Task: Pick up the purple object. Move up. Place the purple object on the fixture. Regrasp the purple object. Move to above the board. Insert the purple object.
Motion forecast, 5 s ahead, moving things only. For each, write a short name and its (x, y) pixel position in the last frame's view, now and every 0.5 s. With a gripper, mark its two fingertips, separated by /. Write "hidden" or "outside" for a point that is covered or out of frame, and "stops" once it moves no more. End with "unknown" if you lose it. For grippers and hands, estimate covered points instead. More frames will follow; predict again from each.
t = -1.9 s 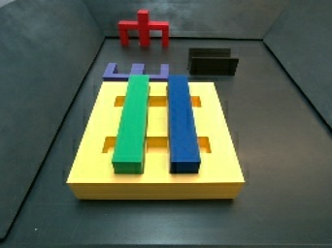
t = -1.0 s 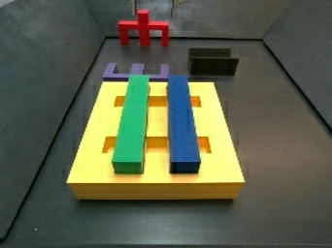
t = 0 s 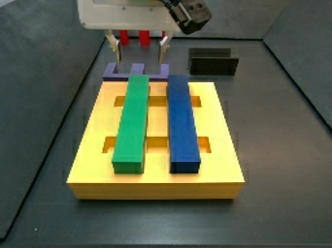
purple three-pronged block: (136, 77) (136, 77) (136, 77) (139, 77) (139, 77) (138, 77) (138, 68) (148, 53) (165, 38) (181, 28) (195, 27)
white two-finger robot gripper: (119, 63)/(160, 63) (120, 79)/(159, 79) (119, 85)/(157, 86) (130, 87)/(145, 87) (130, 87)/(145, 87) (130, 87)/(145, 88) (129, 80)/(145, 81) (139, 64)/(156, 65) (157, 47)/(175, 47) (174, 34)/(192, 34) (190, 30)/(209, 30)

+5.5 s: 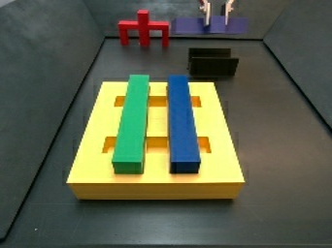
purple three-pronged block: (210, 26) (215, 44) (220, 51) (217, 53) stops
white two-finger robot gripper: (207, 25)/(226, 25) (213, 42)/(230, 41) (218, 48)/(234, 47) (206, 49)/(239, 49) (210, 45)/(246, 44) (213, 40)/(251, 39) (209, 33)/(245, 33) (207, 39)/(243, 37) (205, 45)/(240, 43) (212, 37)/(248, 35) (214, 36)/(253, 34)

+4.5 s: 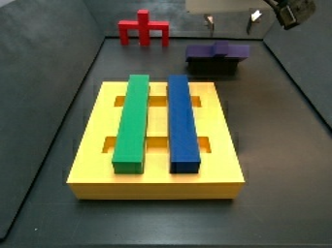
white two-finger robot gripper: (212, 37)/(248, 35) (214, 36)/(253, 34) (213, 41)/(250, 41) (209, 45)/(246, 45) (206, 50)/(242, 49) (203, 54)/(239, 53) (208, 52)/(236, 52) (214, 51)/(232, 51) (215, 51)/(232, 50) (215, 51)/(231, 51) outside

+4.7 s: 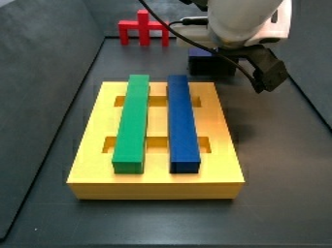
purple three-pronged block: (220, 52) hidden hidden hidden hidden hidden (157, 4) (151, 19) (152, 41) (155, 71) (151, 90)
white two-finger robot gripper: (214, 51)/(231, 51) outside outside outside outside outside outside (128, 1)/(174, 4) (130, 20)/(174, 22) (133, 55)/(172, 55) (131, 79)/(168, 78)

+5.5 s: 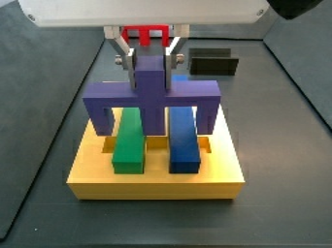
purple three-pronged block: (152, 99) (155, 103) (157, 104) (159, 100) (159, 100) (159, 103) (157, 105) (161, 105) (163, 103) (157, 99) (155, 104)
white two-finger robot gripper: (133, 89)/(168, 89) (136, 93)/(171, 93) (139, 94)/(173, 94) (140, 89)/(176, 89) (141, 90)/(177, 89) (142, 93)/(176, 92) (140, 96)/(175, 95) (143, 95)/(178, 94) (146, 93)/(180, 92) (139, 88)/(175, 87) (137, 94)/(172, 94)

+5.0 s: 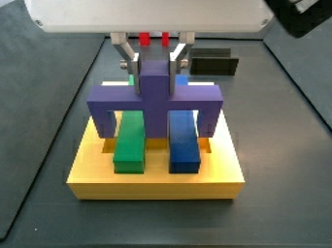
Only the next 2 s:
purple three-pronged block: (155, 104) (157, 106) (158, 112) (158, 118) (158, 125)
white two-finger robot gripper: (137, 94)/(172, 94) (140, 97)/(174, 96) (141, 103)/(175, 103) (142, 109)/(175, 109) (144, 115)/(175, 115)

